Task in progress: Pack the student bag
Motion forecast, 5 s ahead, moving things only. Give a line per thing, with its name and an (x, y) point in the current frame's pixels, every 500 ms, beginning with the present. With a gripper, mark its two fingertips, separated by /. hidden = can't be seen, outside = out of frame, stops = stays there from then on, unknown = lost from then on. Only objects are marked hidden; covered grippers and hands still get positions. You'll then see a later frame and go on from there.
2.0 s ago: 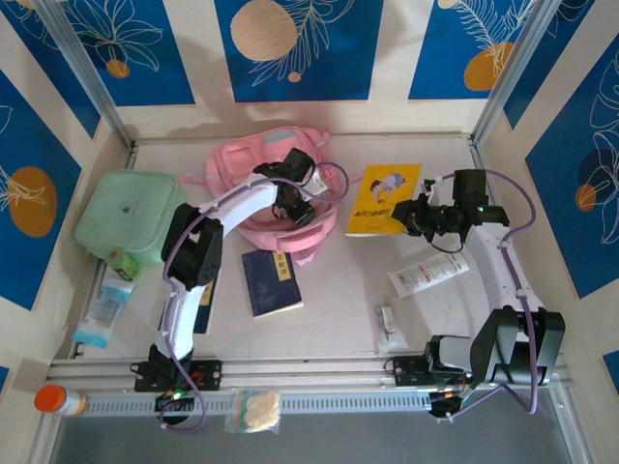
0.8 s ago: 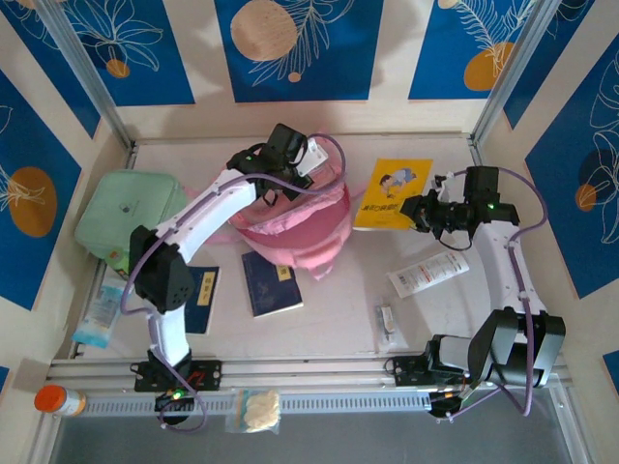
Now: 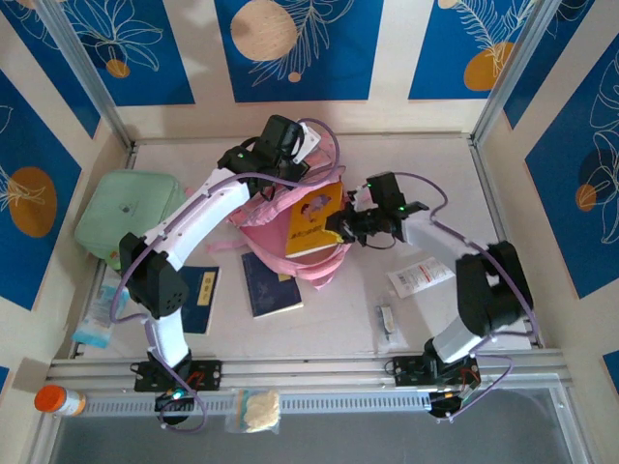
pink backpack: (288, 207) (288, 205) (287, 204) (287, 204) (287, 204) (289, 205) (288, 205) (287, 200) (286, 195) (286, 191) (287, 189)
yellow book: (314, 219) (301, 208) (292, 199) (290, 196) (288, 192) hidden hidden hidden hidden hidden hidden
robot's left gripper: (293, 161)/(293, 161) (290, 157)/(290, 157) (289, 159)/(290, 159) (291, 160)/(291, 160) (290, 160)/(290, 160) (294, 169)/(294, 169) (273, 212)/(289, 218) (221, 271)/(240, 268) (224, 290)/(241, 283) (239, 289)/(255, 282) (246, 291)/(261, 283)
robot's right gripper: (323, 230)/(325, 232) (297, 211)/(302, 214) (311, 216)/(325, 224) (300, 239)/(302, 241) (322, 206)/(322, 206) (334, 207)/(338, 209) (340, 229)/(349, 232) (280, 282)/(290, 282) (272, 262)/(278, 262) (296, 247)/(302, 248) (296, 280)/(311, 281)

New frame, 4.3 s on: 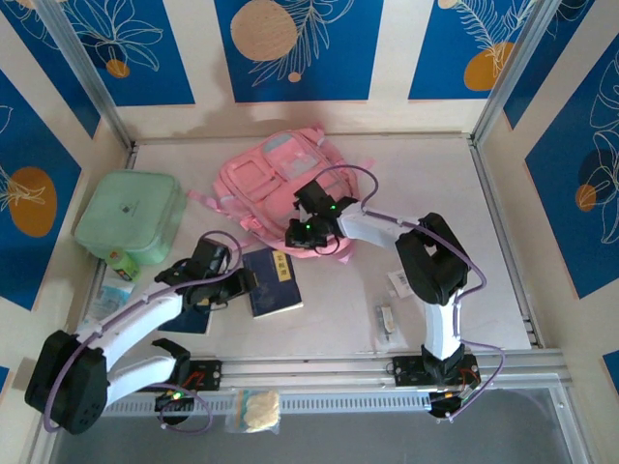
navy book with yellow label: (272, 281) (269, 283) (266, 285) (263, 285) (263, 283) (263, 283) (263, 282) (262, 280) (262, 275) (269, 242) (272, 220)
robot's left gripper: (236, 290)/(252, 283) (243, 290)/(259, 282) (247, 292)/(261, 285) (240, 296)/(254, 290) (240, 296)/(254, 290) (239, 296)/(253, 290) (239, 296)/(253, 290) (239, 296)/(253, 290) (229, 291)/(248, 284) (223, 258)/(241, 245) (248, 234)/(257, 222)
robot's right gripper: (290, 244)/(295, 245) (296, 275)/(308, 276) (290, 285)/(306, 286) (274, 293)/(290, 294) (276, 279)/(294, 281) (270, 280)/(288, 280) (274, 276)/(285, 276) (275, 275)/(279, 275) (275, 272)/(275, 272) (286, 235)/(287, 235) (293, 214)/(293, 214)

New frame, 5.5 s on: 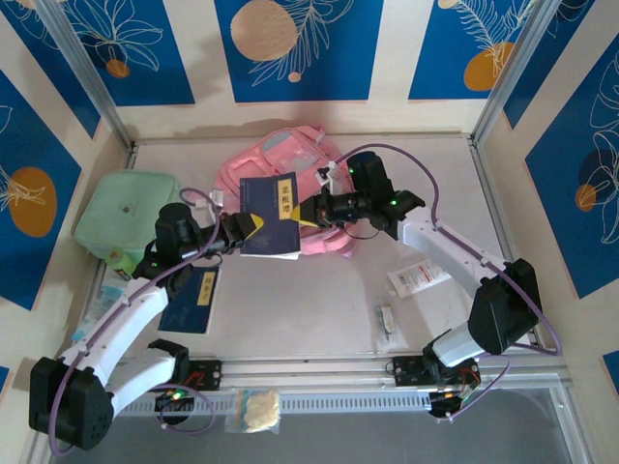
pink backpack: (288, 188) (288, 188) (288, 188) (288, 188) (288, 188) (288, 188) (288, 188) (288, 189) (285, 194) (286, 200) (288, 207)
navy book with yellow label: (270, 216) (276, 208) (289, 198) (287, 200) (312, 200) (362, 196) (386, 201) (387, 202) (386, 203) (364, 208) (326, 215)
robot's left gripper: (261, 224)/(262, 222) (267, 214)/(267, 213) (280, 204)/(281, 203) (278, 208)/(279, 207) (271, 208)/(281, 205) (295, 206)/(311, 215) (315, 204)/(328, 219) (317, 204)/(326, 214) (317, 205)/(317, 205) (293, 190)/(294, 190) (284, 173)/(284, 174)
robot's right gripper: (294, 217)/(294, 217) (300, 213)/(314, 222) (295, 207)/(308, 225) (299, 214)/(302, 218) (322, 211)/(323, 213) (379, 207)/(381, 208) (393, 216)/(394, 217) (392, 218)/(394, 219) (392, 217)/(394, 219) (382, 229)/(384, 230) (334, 240)/(335, 241)

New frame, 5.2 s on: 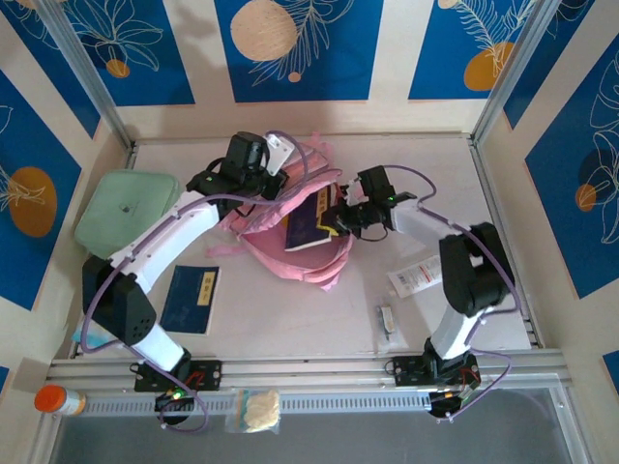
pink backpack: (289, 210) (288, 211) (288, 211) (288, 211) (287, 212) (283, 211) (280, 209) (280, 208) (281, 205) (281, 202) (281, 198)
navy book with yellow label: (311, 218) (303, 208) (299, 204) (295, 201) (293, 199) hidden hidden hidden hidden hidden hidden
robot's left gripper: (280, 172)/(280, 172) (278, 174)/(278, 174) (279, 175)/(279, 175) (280, 176)/(280, 176) (279, 192)/(288, 197) (235, 231)/(258, 233) (175, 275)/(208, 261) (155, 298)/(182, 273) (160, 312)/(186, 287) (186, 308)/(215, 287) (171, 311)/(200, 289)
robot's right gripper: (319, 227)/(320, 228) (319, 214)/(330, 221) (316, 242)/(316, 242) (321, 204)/(321, 204) (334, 223)/(338, 225) (319, 261)/(330, 261) (288, 285)/(304, 284) (277, 290)/(297, 288) (264, 289)/(283, 288) (270, 271)/(289, 272) (266, 280)/(285, 280)

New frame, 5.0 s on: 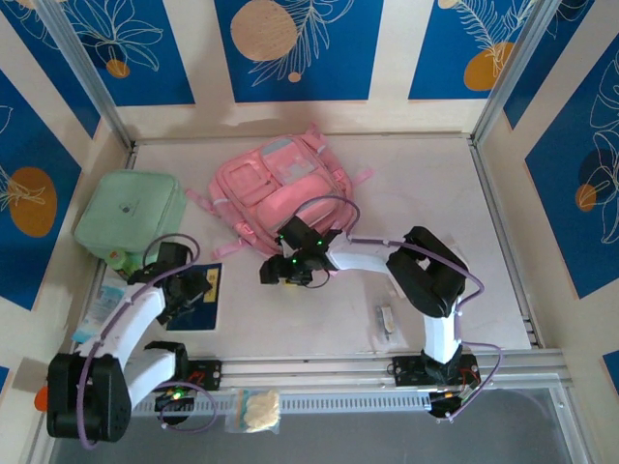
dark blue notebook with yellow label: (195, 297) (196, 297) (223, 289) (224, 289) (225, 288) (225, 288) (225, 288) (225, 289) (238, 279) (262, 254) (279, 230)
robot's left gripper: (170, 311)/(200, 289) (171, 308)/(197, 285) (202, 306)/(229, 286) (198, 304)/(220, 286) (205, 306)/(221, 293) (206, 308)/(221, 296) (206, 308)/(221, 297) (206, 308)/(220, 297) (197, 291)/(219, 276) (215, 252)/(234, 240) (253, 247)/(265, 239)
robot's right gripper: (266, 280)/(285, 281) (266, 283)/(285, 283) (268, 279)/(287, 280) (249, 279)/(264, 279) (243, 282)/(257, 281) (240, 285)/(253, 283) (241, 285)/(251, 284) (245, 286)/(247, 286) (252, 281)/(252, 281) (281, 250)/(281, 250) (297, 229)/(297, 229)

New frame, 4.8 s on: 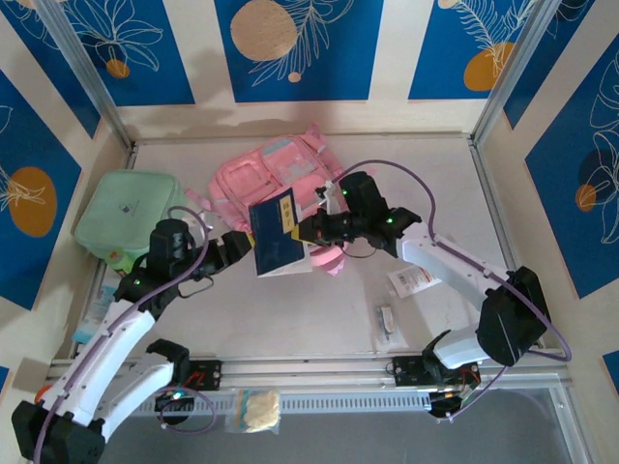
pink backpack: (281, 198) (281, 198) (281, 198) (281, 198) (281, 198) (281, 198) (281, 198) (281, 198) (282, 201) (286, 213) (292, 223)
dark blue notebook with yellow label: (279, 233) (279, 226) (280, 219) (282, 212) (287, 211) (312, 210) (356, 207) (365, 207) (367, 209) (364, 220) (319, 228)
robot's left gripper: (238, 251)/(252, 241) (265, 242)/(271, 238) (272, 234)/(274, 233) (278, 223)/(279, 222) (274, 227)/(276, 226) (266, 222)/(284, 222) (289, 215)/(310, 229) (305, 213)/(322, 228) (313, 217)/(313, 217) (299, 192)/(299, 192) (292, 191)/(292, 191)
robot's right gripper: (295, 236)/(295, 236) (300, 229)/(300, 229) (300, 227)/(308, 232) (295, 225)/(307, 238) (301, 231)/(302, 231) (338, 221)/(338, 222) (374, 222)/(375, 223) (376, 224)/(377, 225) (377, 224)/(378, 225) (382, 236)/(383, 237) (331, 239)/(331, 240)

